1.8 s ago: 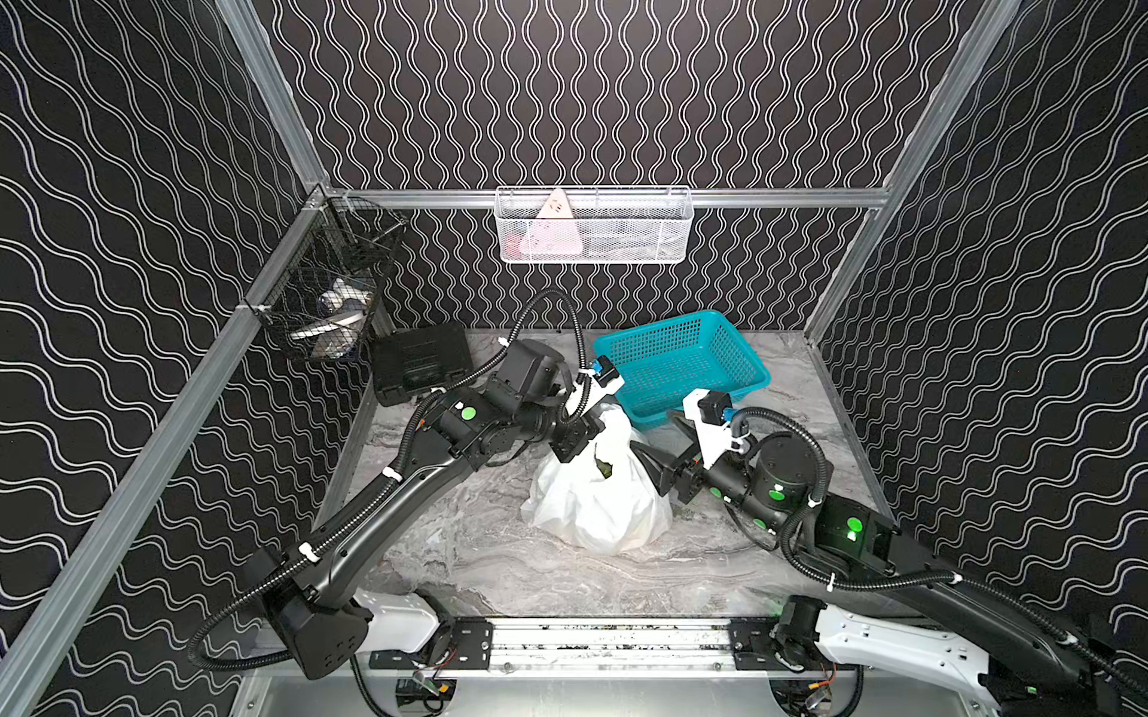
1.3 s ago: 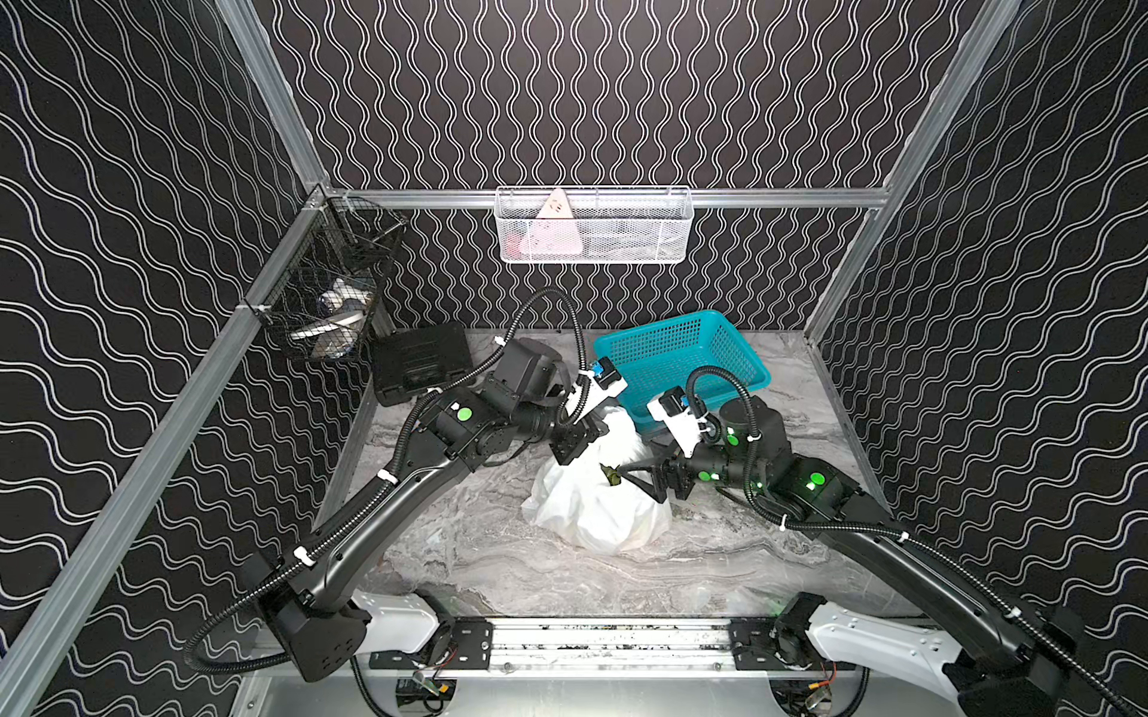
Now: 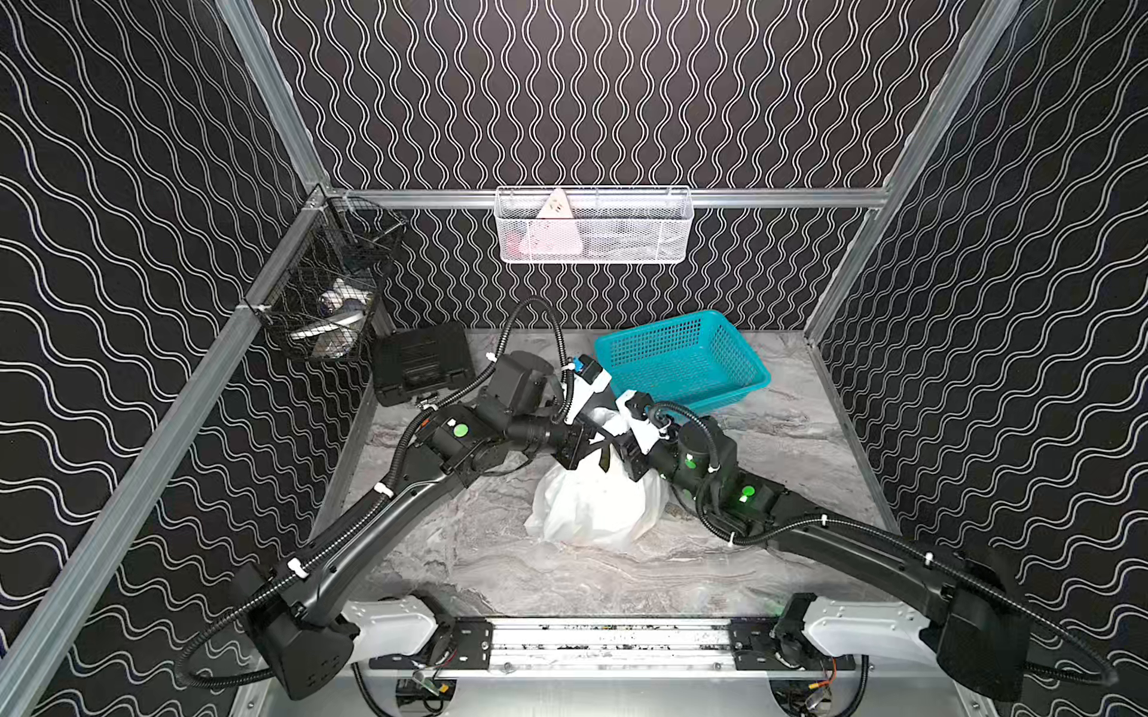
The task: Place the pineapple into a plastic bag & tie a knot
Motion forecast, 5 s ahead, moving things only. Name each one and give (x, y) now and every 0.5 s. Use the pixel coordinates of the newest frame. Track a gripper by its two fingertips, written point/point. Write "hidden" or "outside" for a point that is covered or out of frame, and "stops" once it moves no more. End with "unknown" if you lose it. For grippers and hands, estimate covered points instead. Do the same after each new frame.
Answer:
robot's left gripper: (612, 439)/(612, 440) (615, 451)/(616, 451) (588, 398)/(606, 410) (598, 424)/(625, 437) (610, 416)/(623, 436) (614, 463)/(615, 464) (609, 451)/(626, 470) (594, 435)/(601, 442) (602, 460)/(609, 463) (606, 450)/(611, 453) (608, 446)/(612, 448)
robot's right gripper: (604, 423)/(617, 412) (608, 412)/(610, 411) (624, 419)/(625, 419) (612, 436)/(612, 435) stops

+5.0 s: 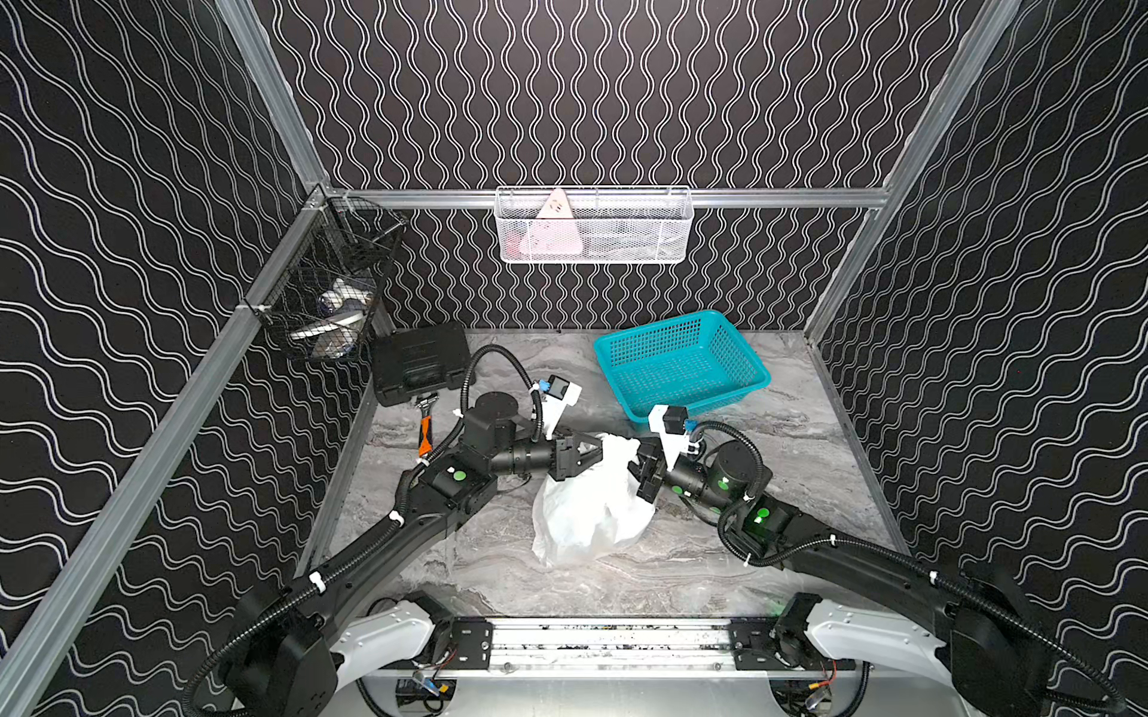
robot's left gripper: (608, 446)/(612, 449) (605, 446)/(607, 448) (608, 440)/(608, 441) (600, 439)/(600, 439) (601, 437)/(601, 437) (601, 436)/(601, 437) (574, 430)/(575, 431) (532, 424)/(533, 424) (525, 422)/(526, 422) (515, 414)/(547, 415) (558, 424)/(588, 408)
robot's right gripper: (607, 443)/(608, 442) (608, 442)/(609, 441) (608, 443)/(609, 442) (620, 459)/(630, 444) (628, 488)/(637, 473) (603, 507)/(610, 499) (664, 476)/(666, 475) (676, 482)/(677, 482) (679, 480)/(685, 480) (640, 496)/(674, 469) (662, 488)/(694, 470)

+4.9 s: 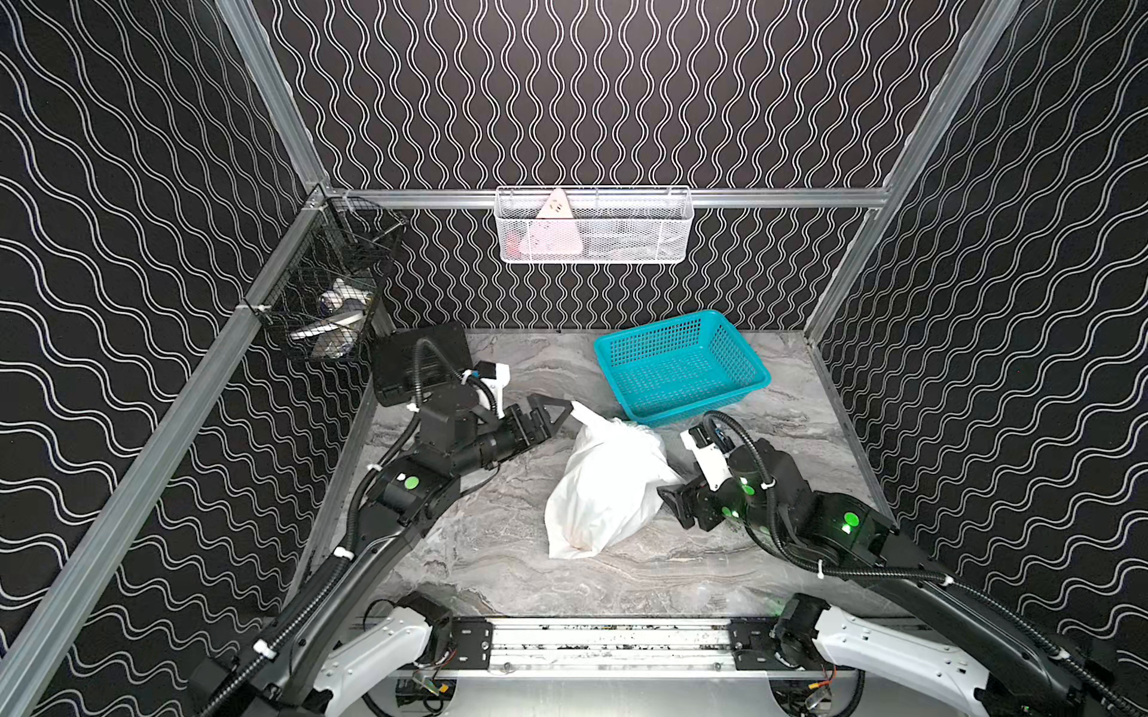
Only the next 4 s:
robot's left gripper: (543, 424)/(572, 407) (577, 422)/(604, 410) (594, 406)/(596, 405) (532, 407)/(533, 407) (569, 417)/(571, 416) (530, 409)/(568, 406) (436, 425)/(485, 415) (448, 445)/(491, 446) (451, 430)/(494, 430)
robot's right gripper: (659, 490)/(694, 468) (657, 495)/(673, 484) (664, 490)/(675, 483) (697, 478)/(698, 478) (689, 476)/(708, 472) (683, 447)/(713, 444) (781, 412)/(828, 436) (747, 443)/(789, 457) (747, 426)/(789, 439)

